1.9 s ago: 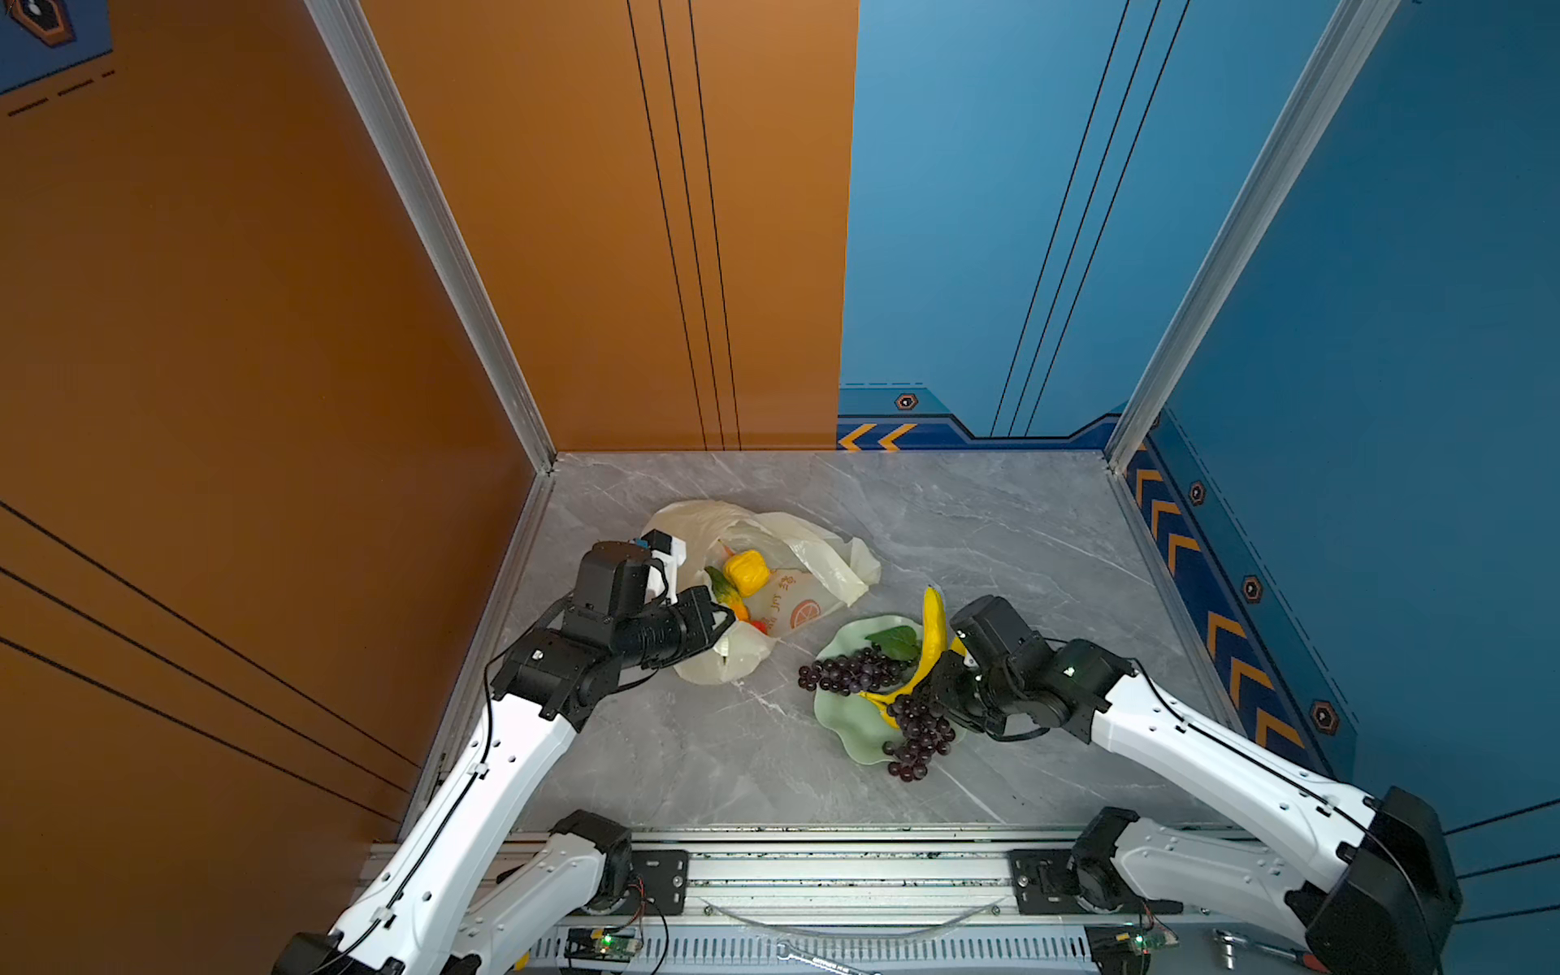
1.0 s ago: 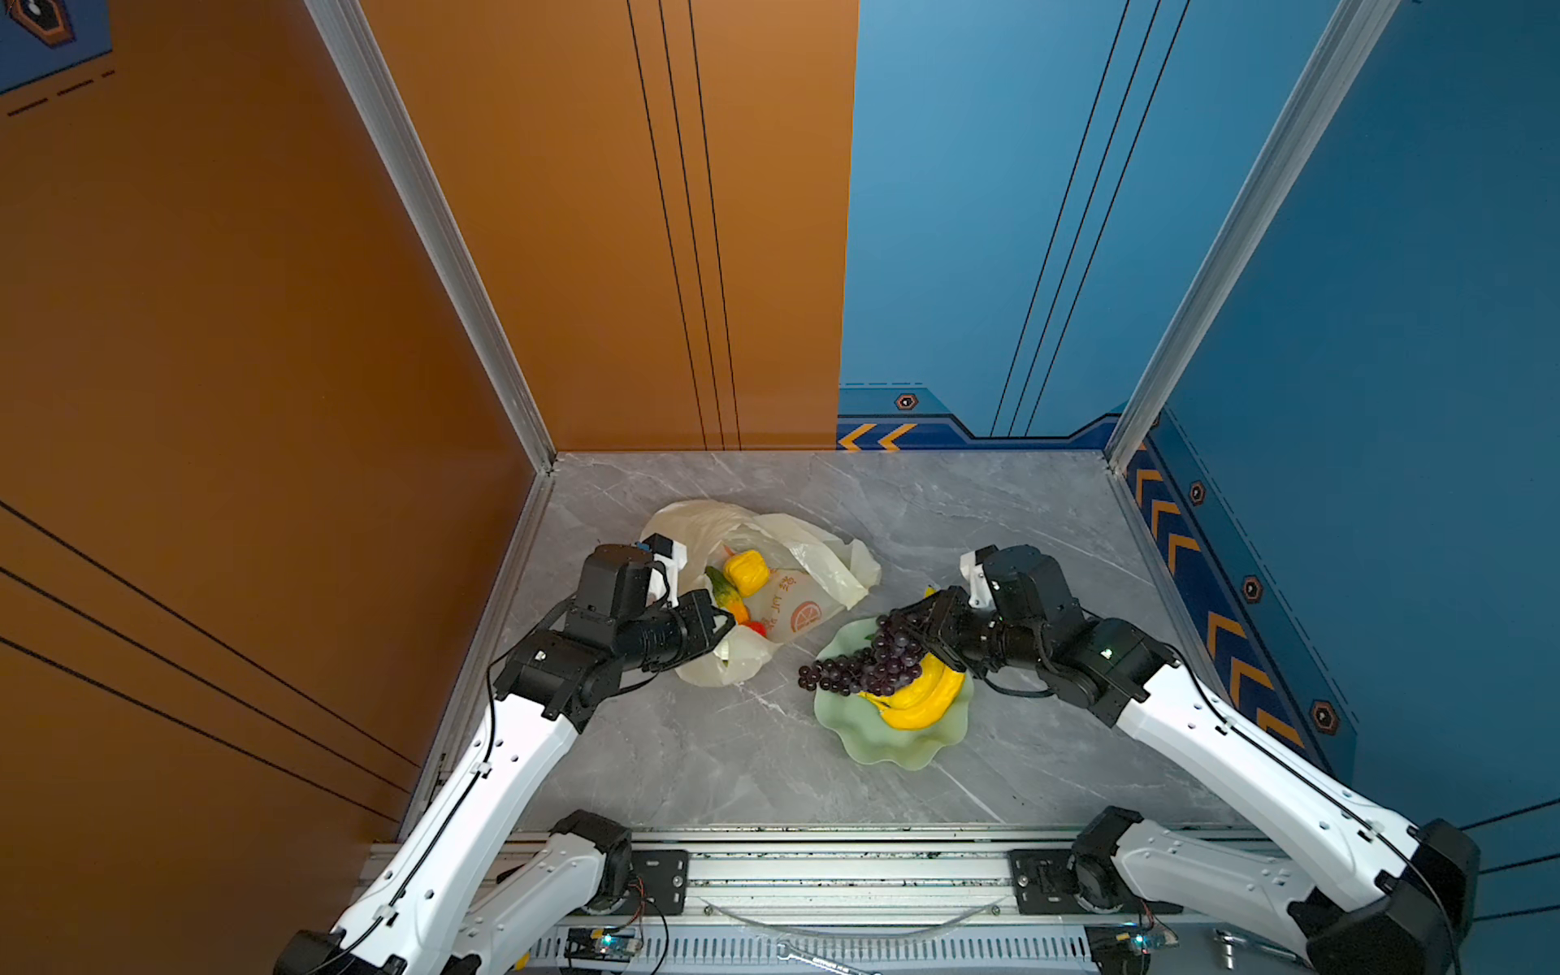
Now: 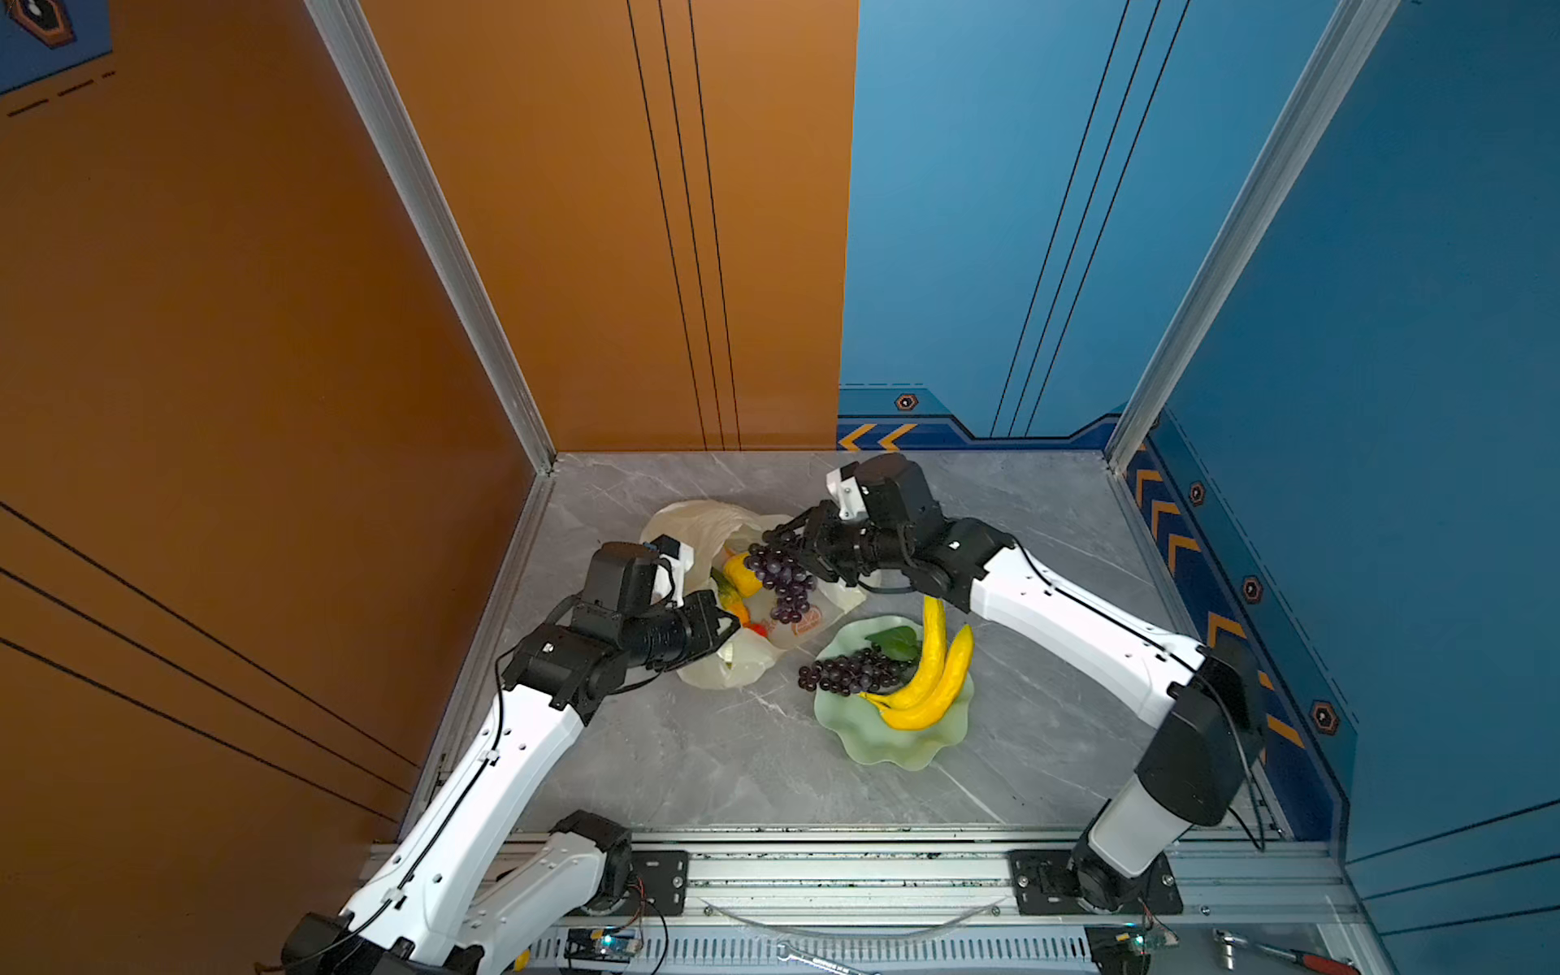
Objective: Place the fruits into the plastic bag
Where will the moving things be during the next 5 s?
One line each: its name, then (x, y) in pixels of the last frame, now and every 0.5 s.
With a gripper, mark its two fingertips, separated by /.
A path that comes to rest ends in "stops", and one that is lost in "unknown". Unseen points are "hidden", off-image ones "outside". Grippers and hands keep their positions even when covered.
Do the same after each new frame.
dark red grape bunch: (782, 573) (766, 581) (753, 587) (754, 590) (762, 598) (769, 600) (777, 598) stops
robot's right gripper: (771, 539)/(783, 551) (730, 559)/(741, 569) (717, 571)/(730, 582) (700, 564)/(730, 586) (722, 574)/(768, 597) (784, 523)/(837, 535) (799, 499)/(853, 511) (792, 516)/(841, 538) (787, 503)/(813, 546) (754, 412)/(741, 470) (801, 364)/(806, 413)

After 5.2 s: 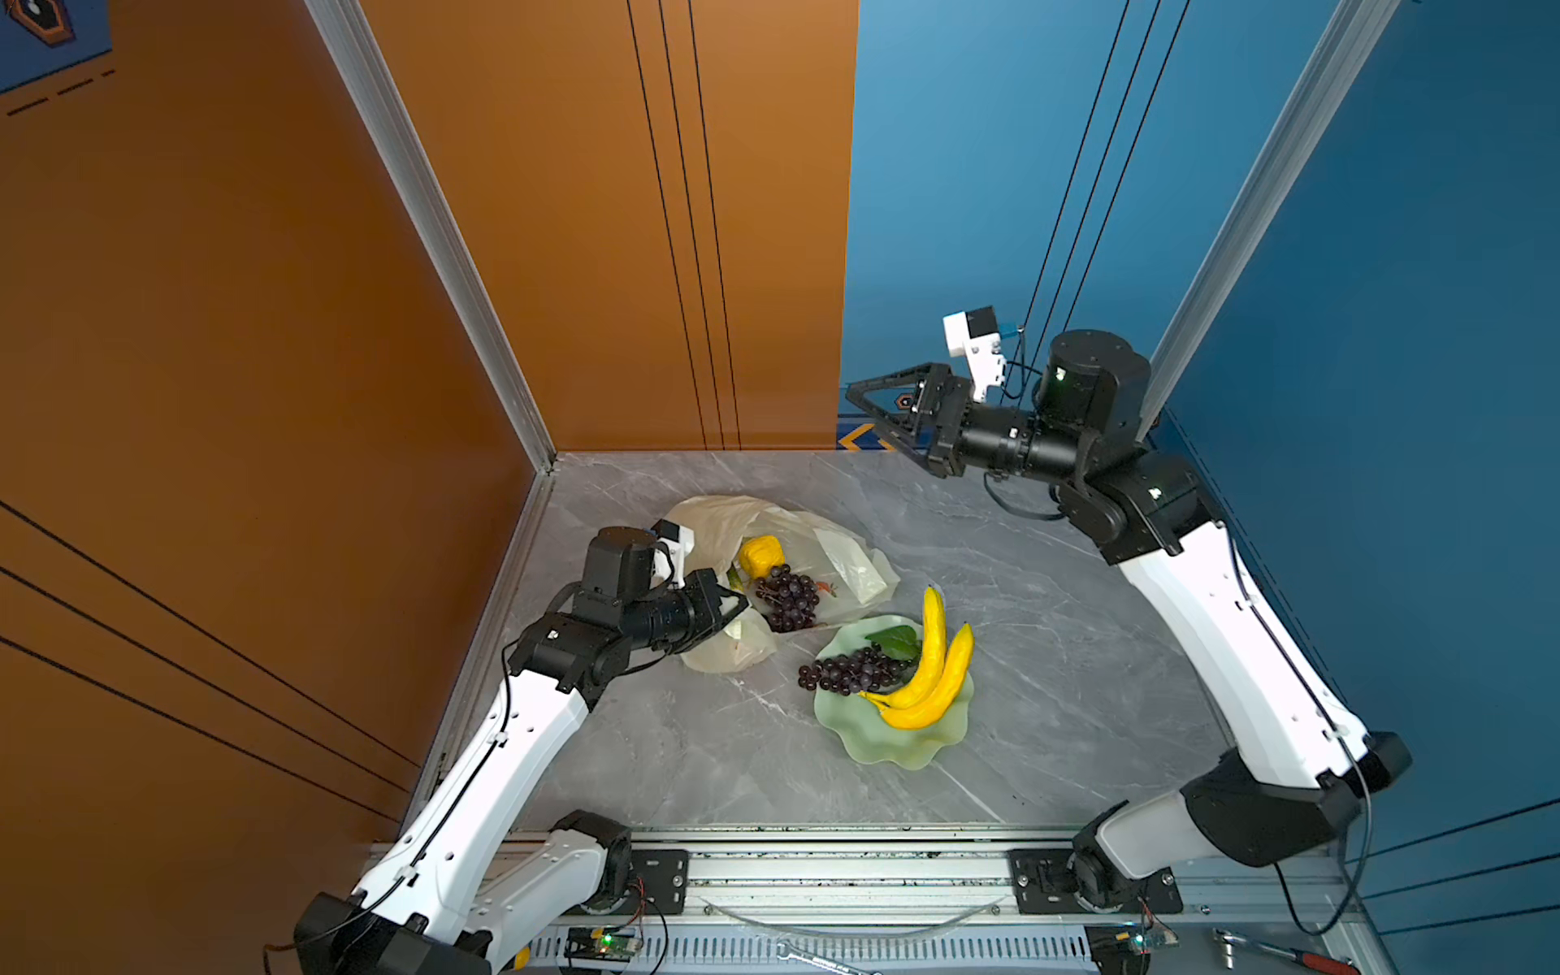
dark grape bunch with leaf: (856, 670) (856, 670) (856, 670) (855, 670) (852, 669) (847, 664) (844, 661) (845, 651) (846, 648) (838, 653) (846, 624)
robot's right gripper: (850, 396)/(873, 428) (888, 664)/(921, 595) (892, 713)/(898, 637) (855, 712)/(855, 644) (849, 707)/(849, 646) (842, 689)/(845, 648) (839, 674)/(842, 654) (844, 656)/(849, 638) (847, 654)/(854, 637) (830, 661)/(837, 645) (844, 616)/(854, 601)

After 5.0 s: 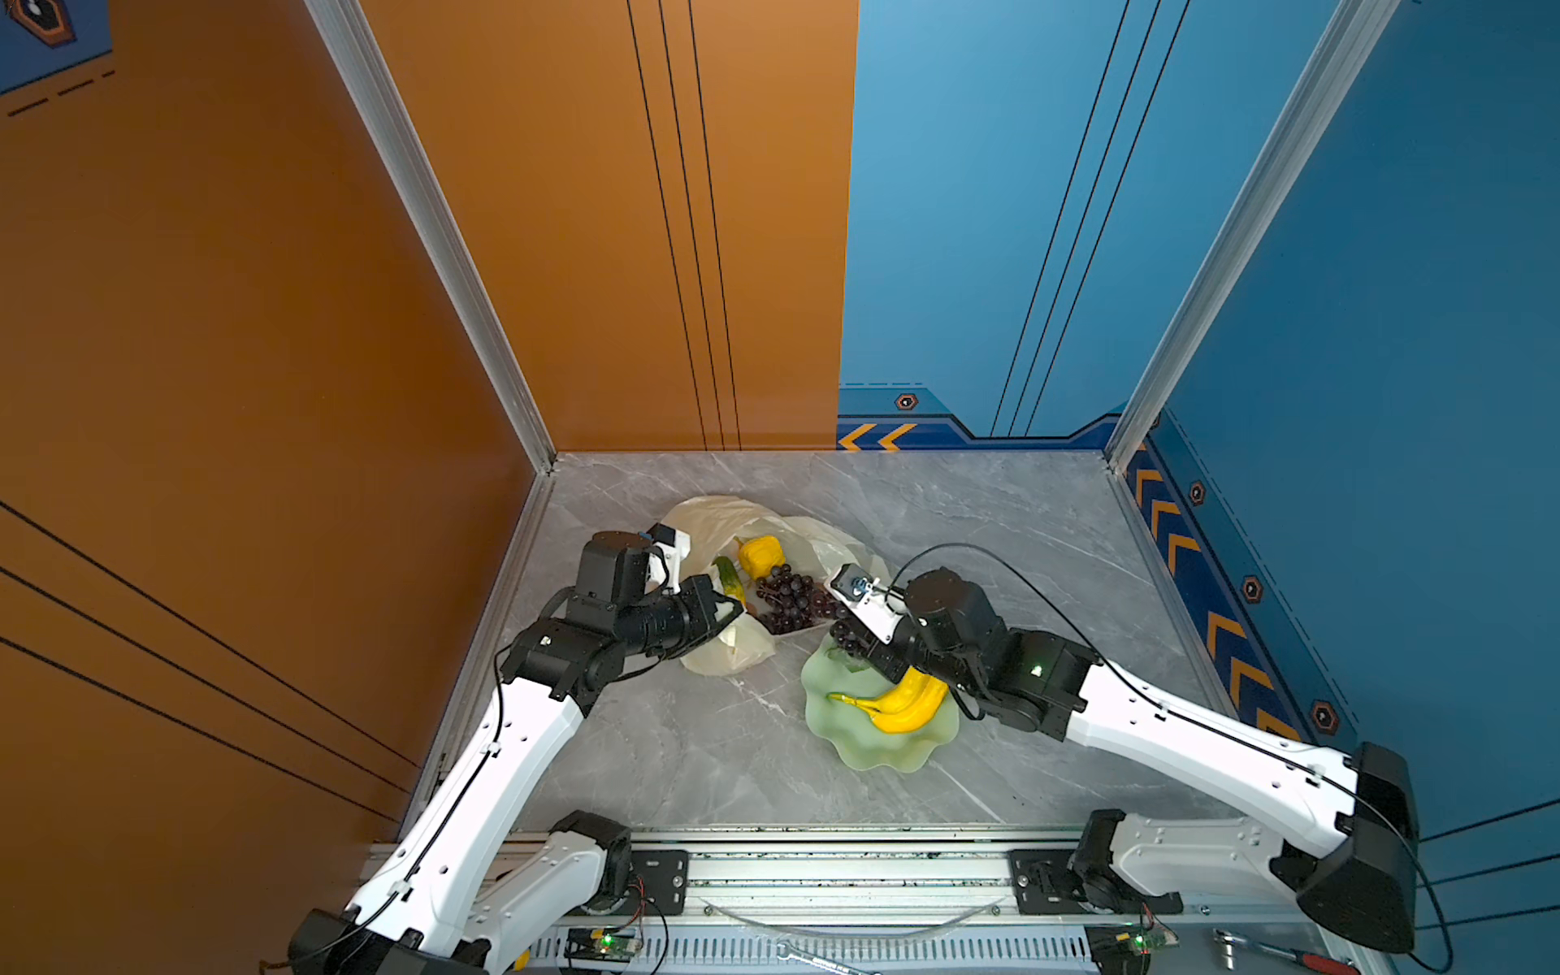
dark grape bunch with leaf: (846, 624) (819, 571) (770, 568) (753, 568) (743, 580) (734, 578) (734, 578) (756, 592) stops
robot's right gripper: (844, 616)/(854, 601) (824, 559)/(837, 545) (768, 559)/(780, 547) (750, 563)/(760, 553) (738, 594)/(748, 585) (712, 580)/(730, 566) (703, 585)/(735, 565) (739, 549)/(778, 525) (791, 523)/(848, 491) (893, 490)/(956, 488) (994, 507)/(1057, 534)

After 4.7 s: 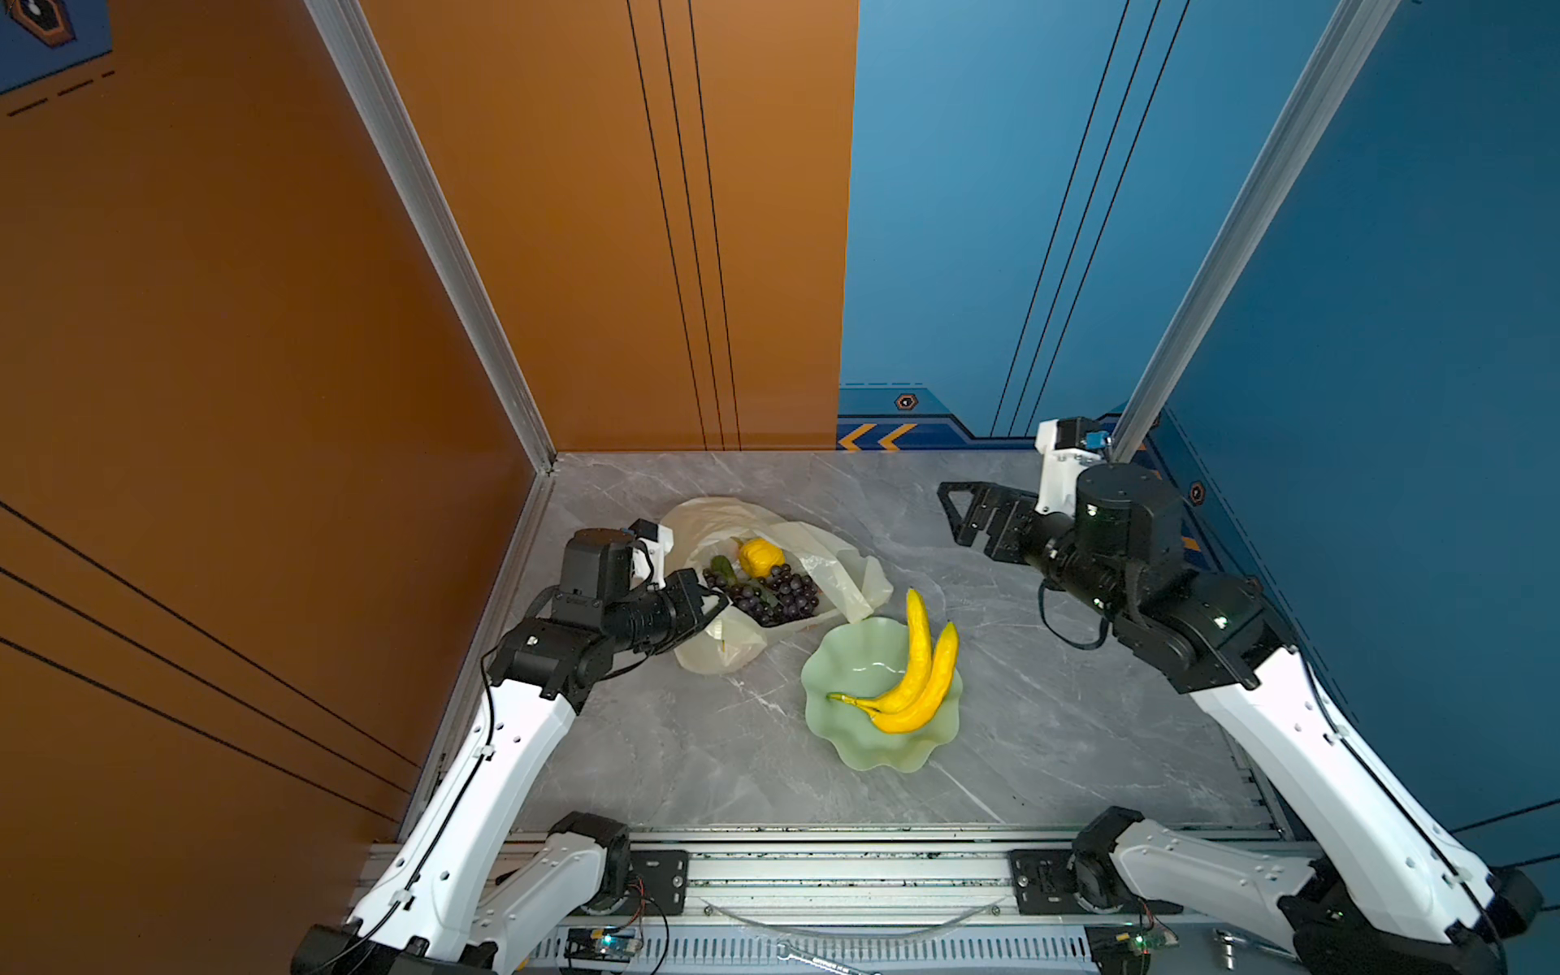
yellow banana bunch: (909, 675) (909, 675) (909, 675) (909, 675) (909, 675) (909, 675) (909, 675) (908, 671) (908, 664) (909, 623) (876, 578)
robot's right gripper: (944, 488)/(1007, 501) (997, 555)/(1062, 589) (944, 640)/(1012, 665) (893, 630)/(959, 630) (886, 631)/(935, 621) (896, 630)/(935, 623) (907, 632)/(931, 628) (911, 631)/(926, 629) (916, 613)/(932, 613) (933, 573)/(950, 575) (924, 514)/(942, 517)

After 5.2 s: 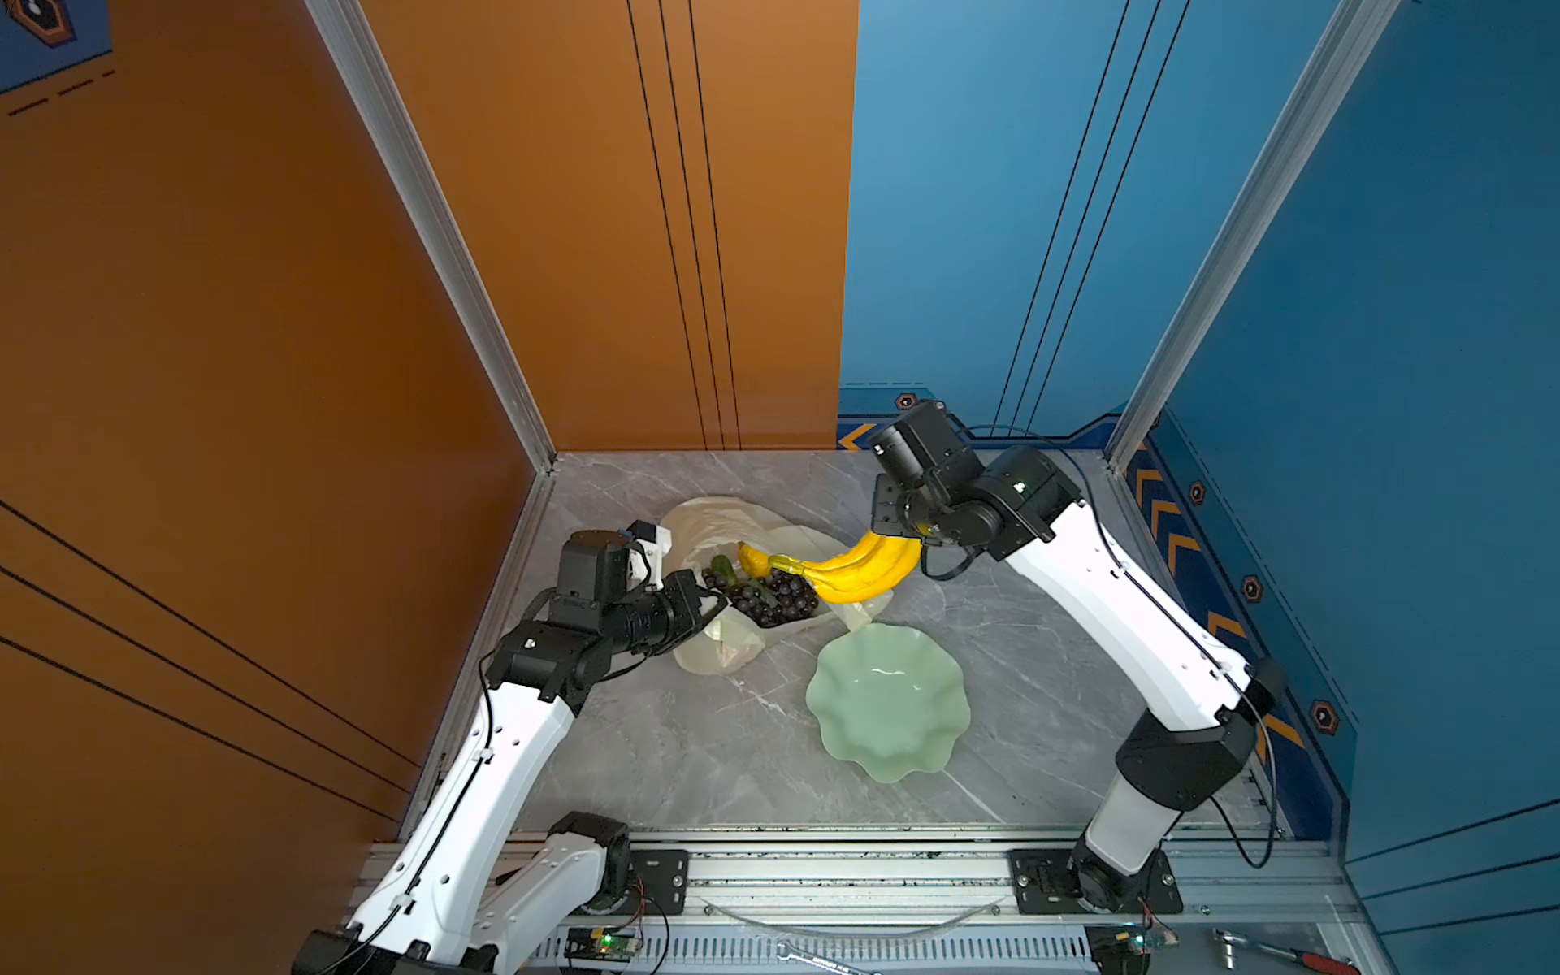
yellow banana bunch: (856, 563) (823, 570) (791, 577) (762, 584) (746, 589) (734, 592) (739, 590) stops
robot's left gripper: (728, 598)/(728, 598) (728, 599)/(728, 599) (728, 598)/(728, 598) (731, 596)/(731, 596) (734, 590)/(734, 589) (733, 575)/(733, 575) stops
robot's right gripper: (890, 504)/(907, 506) (824, 502)/(842, 500) (807, 506)/(823, 505) (796, 535)/(811, 539) (773, 537)/(784, 548) (737, 560)/(762, 587) (745, 543)/(788, 585) (772, 522)/(819, 559) (805, 502)/(858, 533) (812, 493)/(872, 512) (833, 507)/(898, 507)

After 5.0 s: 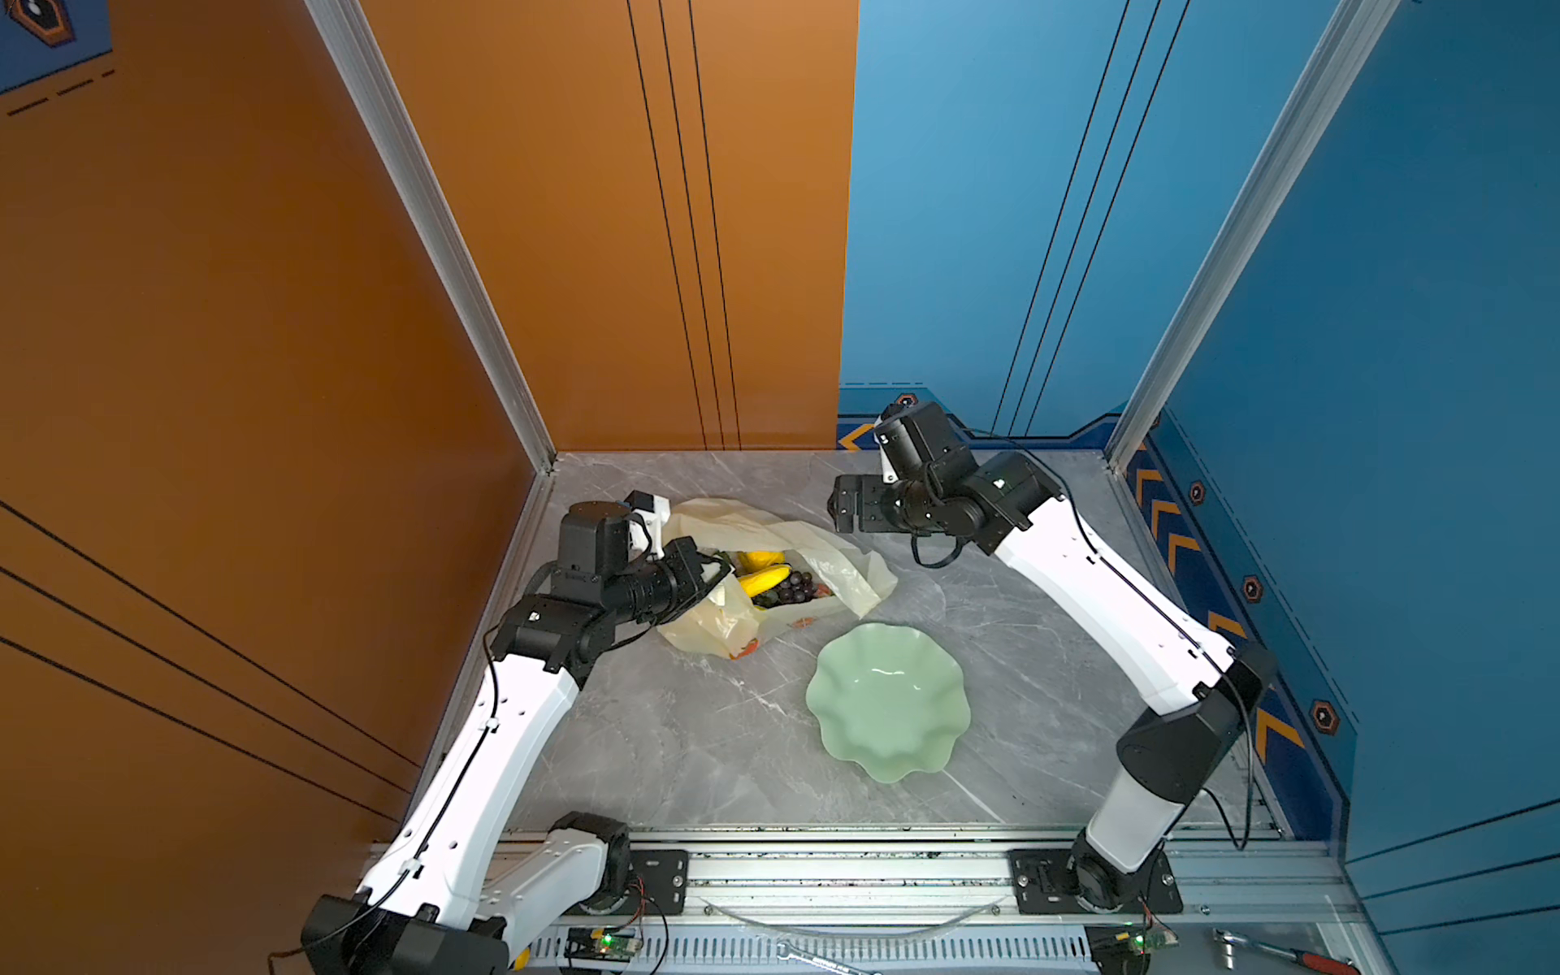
translucent plastic bag: (765, 575) (765, 575) (765, 575) (759, 573) (752, 555) (729, 553) (717, 551) (726, 532) (734, 561) (719, 585) (721, 590)
dark red grape bunch: (792, 587) (790, 587) (790, 587) (792, 585) hidden hidden hidden hidden (795, 551) hidden hidden
yellow banana bunch: (746, 585) (746, 585) (746, 585) (746, 585) (739, 572) (729, 558) (730, 547) (745, 523) (726, 553) (702, 600) (700, 609)
plump yellow fruit: (760, 563) (760, 563) (760, 563) (762, 565) (781, 561) hidden (768, 556) (780, 528) (780, 534) hidden hidden
robot's left gripper: (730, 564)/(730, 564) (730, 563)/(730, 563) (730, 563)/(730, 563) (729, 563)/(730, 563) (712, 540)/(712, 540) (684, 422)/(684, 422) (683, 470)/(683, 470) (669, 456)/(669, 456) (684, 501)/(684, 501) (706, 487)/(706, 487) (732, 502)/(739, 487)
robot's right gripper: (833, 507)/(898, 507) (822, 586)/(879, 553) (830, 601)/(878, 571) (870, 589)/(888, 580) (871, 535)/(872, 534) (823, 453)/(824, 453) (796, 451)/(798, 451) (766, 406)/(768, 406) (753, 466)/(754, 466) (690, 602)/(692, 601) (707, 615)/(721, 612)

